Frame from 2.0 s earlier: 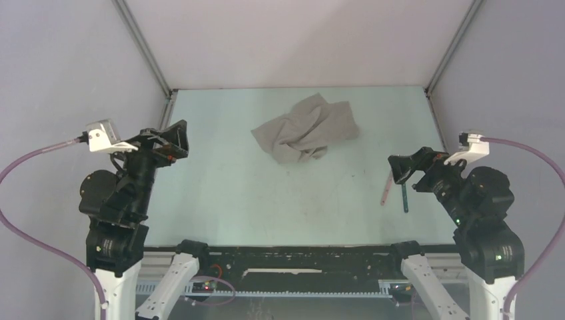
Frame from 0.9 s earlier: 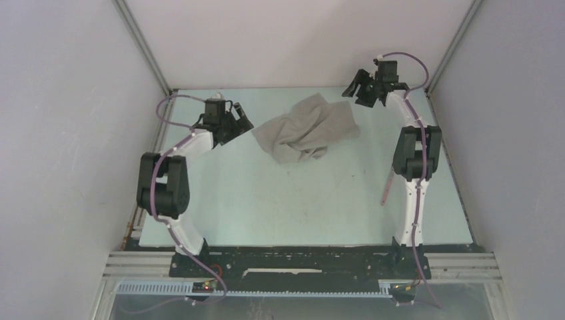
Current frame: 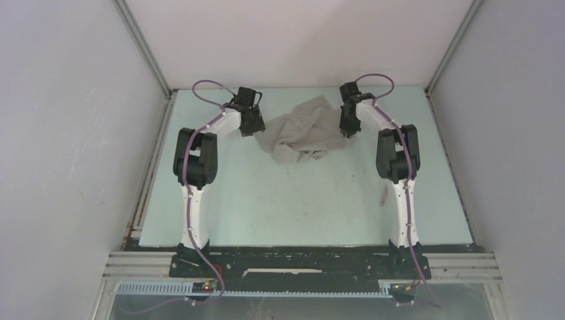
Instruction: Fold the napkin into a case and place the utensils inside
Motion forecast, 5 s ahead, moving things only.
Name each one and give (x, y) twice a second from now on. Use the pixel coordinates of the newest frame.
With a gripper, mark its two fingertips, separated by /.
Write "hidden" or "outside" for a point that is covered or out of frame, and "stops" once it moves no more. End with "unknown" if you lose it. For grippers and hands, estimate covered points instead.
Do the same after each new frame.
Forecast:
grey cloth napkin: (305, 131) (315, 151) (325, 161) (330, 164) (315, 176) (308, 178) stops
robot's left gripper: (253, 134)/(262, 131) (237, 156)/(237, 156) (258, 146)/(277, 143) (285, 160)/(286, 160) (265, 193)/(280, 194) (244, 166)/(258, 164) (241, 168)/(256, 166) (241, 170)/(255, 168) (242, 167)/(253, 166) (242, 171)/(251, 170) (247, 168)/(249, 167)
robot's right gripper: (346, 136)/(347, 136) (345, 181)/(345, 181) (357, 166)/(370, 176) (358, 170)/(370, 178) (349, 170)/(365, 176) (358, 165)/(369, 169) (359, 167)/(367, 169) (361, 167)/(361, 167) stops

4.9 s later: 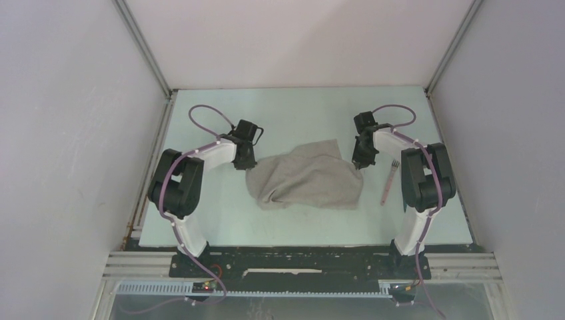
grey cloth napkin: (308, 178) (306, 172) (292, 128) (349, 181) (370, 190) (359, 181) (358, 179) (360, 177) (360, 172) (359, 169) (354, 165)
robot's left gripper: (247, 168)/(249, 168) (243, 149)/(243, 149) (202, 89)/(202, 89) (154, 136)/(154, 136) (206, 99)/(213, 100) (266, 151)/(284, 156) (328, 183)/(347, 192) (352, 199)/(367, 215) (347, 200)/(358, 218) (349, 198)/(356, 211) (329, 189)/(329, 189)
robot's right gripper: (359, 168)/(359, 168) (363, 148)/(363, 148) (402, 78)/(402, 78) (448, 125)/(448, 125) (386, 97)/(386, 97) (339, 94)/(339, 94) (357, 92)/(357, 92) (364, 87)/(364, 87) (364, 88)/(364, 88) stops

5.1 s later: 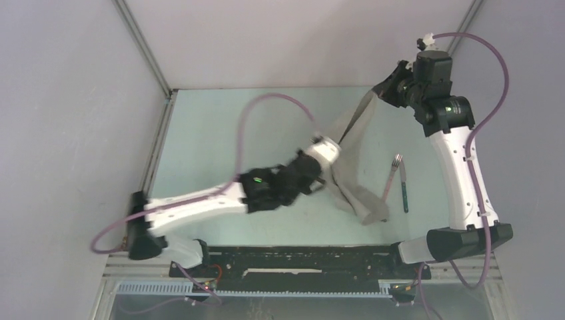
grey cloth napkin: (352, 164) (320, 170) (292, 175) (296, 178) (297, 181) (296, 175) stops
robot's left gripper: (311, 164)/(311, 164) (211, 128)/(211, 128) (195, 137)/(195, 137) (225, 115)/(225, 115) (245, 125)/(245, 125) (217, 115)/(228, 111) (240, 105)/(245, 103) (239, 120)/(240, 119) (223, 119)/(230, 114) (231, 182)/(242, 178) (221, 201)/(229, 196)
robot's right gripper: (375, 89)/(375, 89) (400, 104)/(400, 104) (412, 123)/(412, 123) (374, 89)/(374, 89) (347, 114)/(347, 114) (343, 103)/(343, 103) (346, 100)/(354, 104) (337, 120)/(347, 122) (338, 155)/(356, 158) (354, 209)/(365, 213) (363, 219)/(372, 224)

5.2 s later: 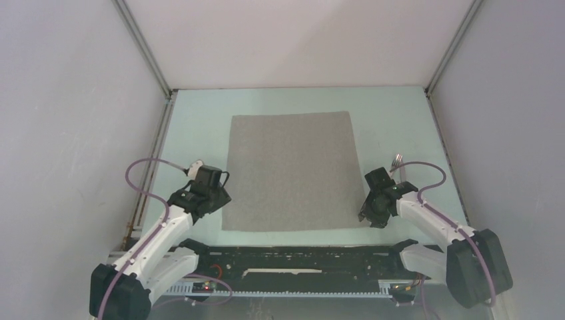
robot's left gripper: (218, 203)/(226, 197) (211, 206)/(219, 201) (211, 210)/(218, 205) (215, 225)/(222, 220) (221, 230)/(228, 224) (222, 231)/(227, 226) (225, 222)/(225, 222) (222, 229)/(229, 224) (224, 228)/(228, 224) (229, 222)/(229, 222) (221, 218)/(221, 218)
robot's right gripper: (362, 220)/(371, 225) (364, 222)/(371, 226) (366, 222)/(366, 222) (366, 219)/(366, 219) (365, 218)/(365, 218) (365, 218)/(365, 218) (365, 217)/(365, 217) (365, 217)/(365, 217) (365, 216)/(365, 216) (365, 215)/(365, 215) (360, 207)/(360, 207)

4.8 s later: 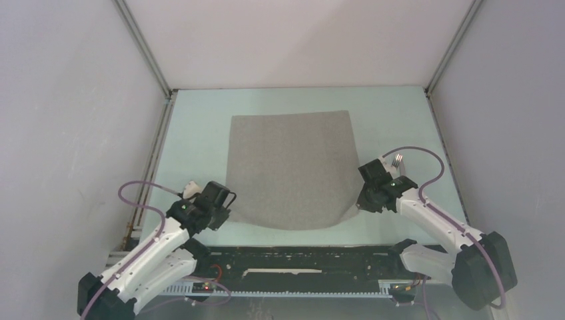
grey cloth napkin: (294, 171) (293, 170) (293, 170) (293, 171) (293, 170) (286, 156) (281, 152) (290, 175) (295, 178) (296, 174) (297, 169)
robot's left gripper: (225, 217)/(225, 217) (222, 212)/(222, 212) (219, 228)/(229, 218) (220, 231)/(229, 223) (226, 223)/(226, 223) (216, 181)/(216, 181) (170, 127)/(170, 127) (167, 117)/(167, 117) (214, 108)/(214, 108) (229, 101)/(229, 101) (233, 138)/(233, 138)
robot's right gripper: (361, 207)/(361, 207) (360, 204)/(360, 204) (359, 205)/(359, 205) (359, 205)/(359, 205) (359, 205)/(359, 205) (358, 187)/(358, 187) (393, 131)/(393, 131) (404, 120)/(404, 120) (369, 99)/(369, 99) (350, 91)/(350, 91) (360, 131)/(360, 131)

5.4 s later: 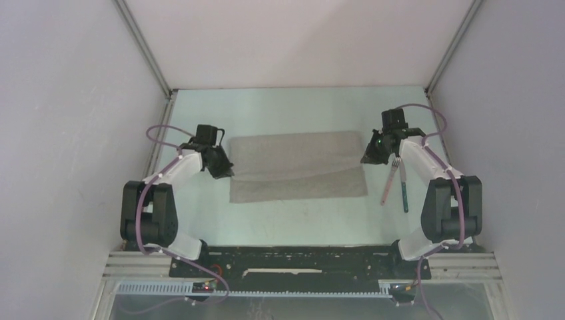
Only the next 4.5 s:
robot's left gripper: (232, 174)/(232, 174) (232, 190)/(232, 190) (231, 194)/(231, 194) (232, 196)/(232, 196) (231, 198)/(231, 198) (231, 198)/(231, 198) (232, 198)/(232, 198) (231, 198)/(231, 198) (232, 198)/(232, 198) (220, 203)/(234, 194)
robot's right gripper: (363, 161)/(363, 161) (364, 181)/(364, 181) (365, 182)/(365, 182) (365, 186)/(365, 186) (365, 189)/(365, 189) (365, 189)/(365, 189) (365, 191)/(365, 191) (366, 190)/(366, 190) (365, 192)/(365, 192) (365, 183)/(377, 188)

